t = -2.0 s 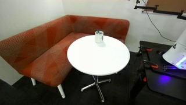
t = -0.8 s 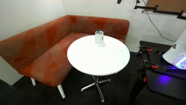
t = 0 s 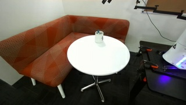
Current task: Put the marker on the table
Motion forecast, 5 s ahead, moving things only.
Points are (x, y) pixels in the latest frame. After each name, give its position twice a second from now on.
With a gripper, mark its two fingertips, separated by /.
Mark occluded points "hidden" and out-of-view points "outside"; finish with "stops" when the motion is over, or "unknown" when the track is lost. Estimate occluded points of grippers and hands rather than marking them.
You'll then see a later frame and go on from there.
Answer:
gripper: (108, 2)/(103, 3) (110, 0)/(102, 1) outside outside (107, 1)/outside (109, 10)/(100, 7) (111, 15)/(102, 13) (110, 19)/(101, 18) (109, 23)/(101, 23) (109, 24)/(100, 24) (106, 25)/(98, 25)

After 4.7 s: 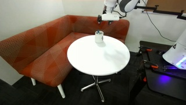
gripper: (108, 24)/(100, 25) (105, 25)/(97, 26) (104, 28)/(97, 28) (102, 29)/(96, 29) (101, 30)/(95, 30) (101, 31)/(96, 31) (101, 31)/(97, 31) (100, 32)/(96, 32) (100, 32)/(96, 32) (99, 32)/(96, 32) (100, 33)/(97, 33)

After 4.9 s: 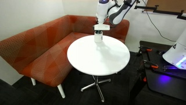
green and white marker: (98, 35) (98, 35) (98, 35) (98, 35) (96, 31) (95, 26) (94, 28) (95, 33) (98, 40) (100, 44) (103, 45)
gripper: (99, 32)/(97, 32) (100, 34)/(98, 34) (99, 34)/(98, 34) (98, 33)/(96, 33) (97, 28)/(95, 28) (96, 21)/(94, 21) (94, 22)/(92, 22) (96, 35)/(94, 34) (97, 43)/(96, 43) (98, 39)/(96, 39) (102, 39)/(100, 39)

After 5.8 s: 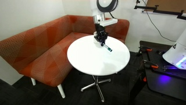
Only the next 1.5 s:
green and white marker: (107, 47) (102, 55) (100, 57) (100, 57)
gripper: (104, 45)/(102, 46) (100, 50)/(98, 50) (100, 49)/(94, 52) (97, 45)/(88, 48)

